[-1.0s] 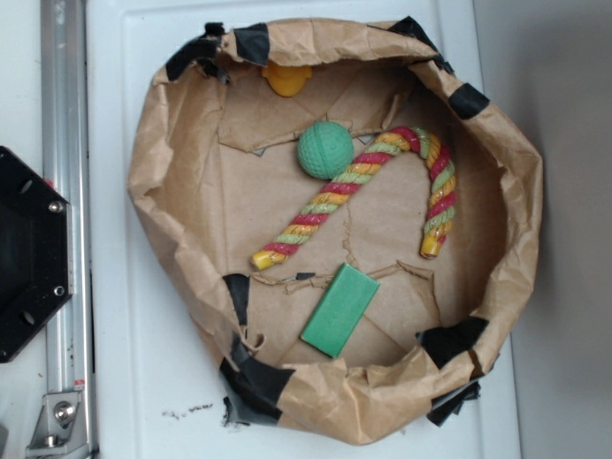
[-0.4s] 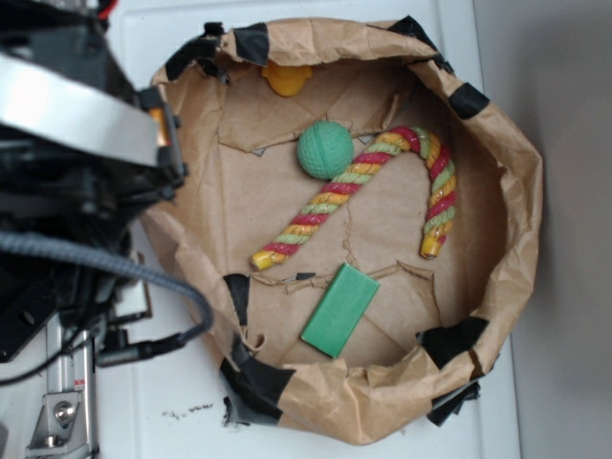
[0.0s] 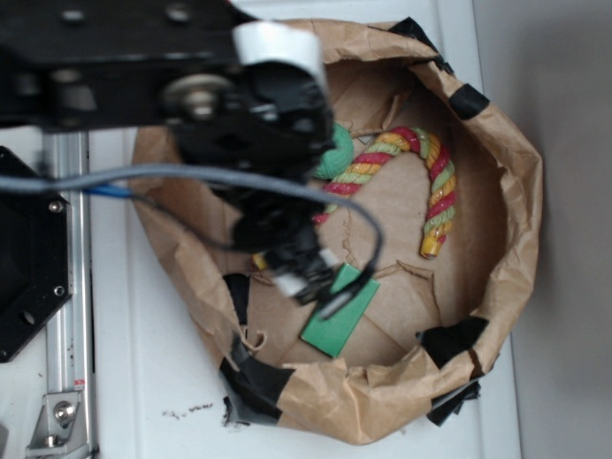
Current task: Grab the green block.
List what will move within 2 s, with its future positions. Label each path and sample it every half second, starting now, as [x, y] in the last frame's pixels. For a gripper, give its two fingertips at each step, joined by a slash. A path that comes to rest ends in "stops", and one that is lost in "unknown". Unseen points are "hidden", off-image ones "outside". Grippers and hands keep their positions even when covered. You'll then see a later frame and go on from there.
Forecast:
green block: [339, 310] [339, 310] [339, 310] [332, 310] [324, 245]
black robot gripper: [228, 196]/[275, 244] [316, 227]/[368, 272] [325, 261]/[374, 303] [333, 279]/[363, 308] [339, 213]/[359, 258]

